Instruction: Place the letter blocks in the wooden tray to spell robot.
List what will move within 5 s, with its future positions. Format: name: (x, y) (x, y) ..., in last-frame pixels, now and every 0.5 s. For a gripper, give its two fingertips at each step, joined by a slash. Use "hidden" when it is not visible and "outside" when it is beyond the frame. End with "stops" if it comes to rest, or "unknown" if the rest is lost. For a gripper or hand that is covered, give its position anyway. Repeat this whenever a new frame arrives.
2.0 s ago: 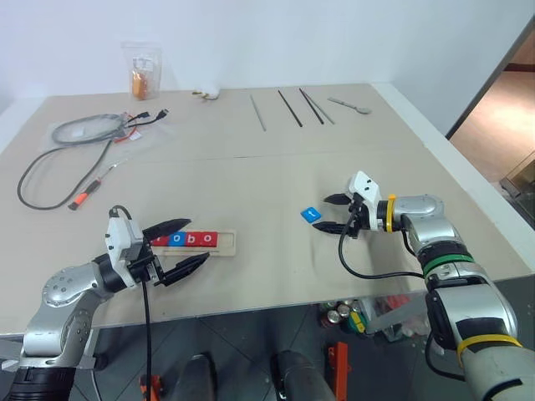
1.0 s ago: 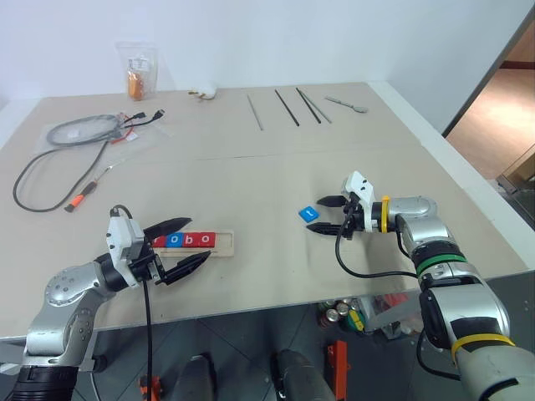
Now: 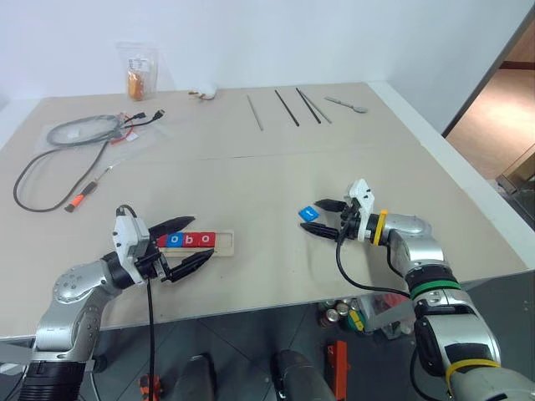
blue letter t block: (309, 214) (309, 214) (309, 214) (308, 213) (308, 213) (302, 216) (303, 212) (312, 210) (320, 206) (315, 201) (314, 206)
left gripper: (196, 217)/(215, 249) (197, 217)/(217, 248) (201, 219)/(221, 250) (203, 218)/(223, 249) (205, 219)/(225, 249) (206, 221)/(227, 250) (213, 221)/(232, 251) (228, 217)/(244, 248) (237, 211)/(251, 244) (237, 208)/(252, 242) (232, 211)/(247, 244)
right gripper: (314, 203)/(300, 224) (318, 205)/(303, 227) (326, 201)/(307, 222) (321, 203)/(304, 222) (314, 208)/(301, 223) (308, 211)/(296, 221) (308, 210)/(298, 216) (317, 208)/(305, 215) (326, 205)/(311, 210) (325, 188)/(304, 194) (329, 163)/(298, 177)

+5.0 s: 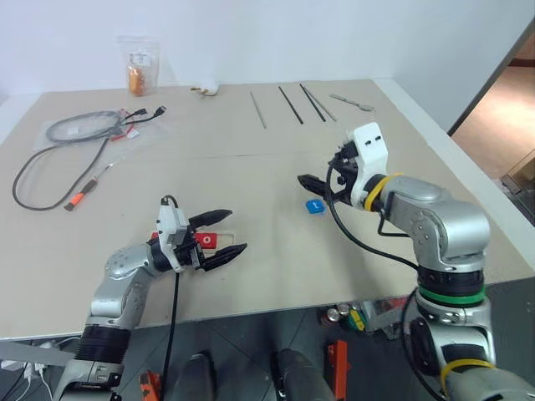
left gripper: (232, 211)/(247, 244) (213, 212)/(232, 247) (202, 223)/(223, 259) (198, 224)/(219, 259) (196, 225)/(217, 259) (196, 221)/(217, 257) (196, 218)/(215, 254) (196, 215)/(216, 251) (200, 215)/(220, 250) stops
right gripper: (329, 163)/(298, 177) (323, 191)/(307, 217) (317, 196)/(306, 222) (322, 197)/(311, 221) (318, 192)/(304, 214) (318, 195)/(302, 215) (320, 197)/(304, 216) (320, 199)/(303, 218) (318, 200)/(300, 221) (318, 198)/(299, 217) (318, 202)/(308, 211)

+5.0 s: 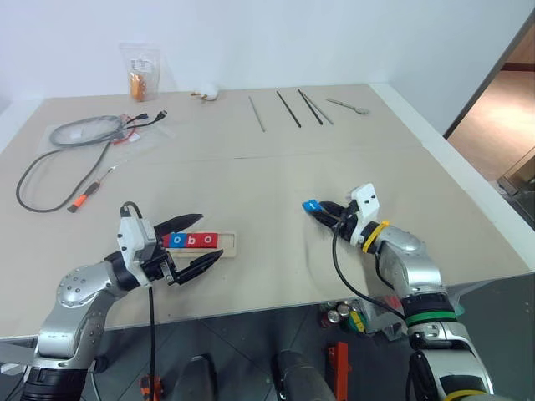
blue letter t block: (312, 206) (311, 206) (311, 206) (306, 208) (299, 211) (297, 212) (297, 212) (295, 213) (281, 219) (250, 228) (234, 242)
left gripper: (203, 216)/(223, 250) (205, 216)/(225, 251) (204, 216)/(225, 249) (204, 215)/(225, 248) (203, 214)/(225, 247) (203, 214)/(225, 246) (203, 214)/(225, 247) (201, 218)/(222, 251) (191, 224)/(210, 260) (174, 229)/(188, 267) (163, 226)/(179, 263)
right gripper: (318, 202)/(308, 211) (318, 203)/(318, 209) (344, 195)/(322, 209) (334, 197)/(314, 217) (321, 197)/(303, 223) (314, 194)/(297, 220) (311, 199)/(293, 222) (303, 205)/(290, 224) (284, 212)/(278, 225) (251, 219)/(248, 236) (234, 232)/(234, 250)

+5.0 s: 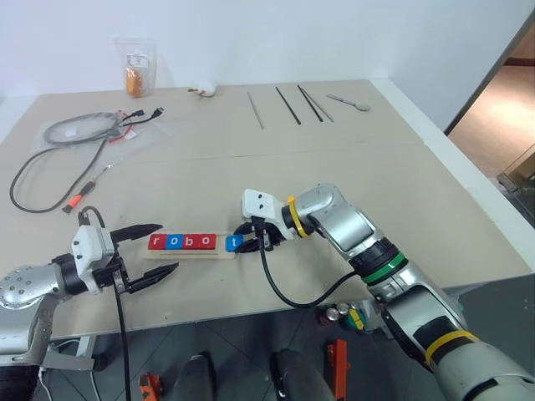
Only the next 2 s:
blue letter t block: (234, 242) (232, 241) (224, 240) stops
left gripper: (163, 226)/(179, 263) (171, 231)/(188, 267) (174, 231)/(191, 267) stops
right gripper: (234, 232)/(234, 250) (232, 231)/(231, 248) (225, 230)/(222, 247) (221, 230)/(219, 247) (222, 208)/(222, 241)

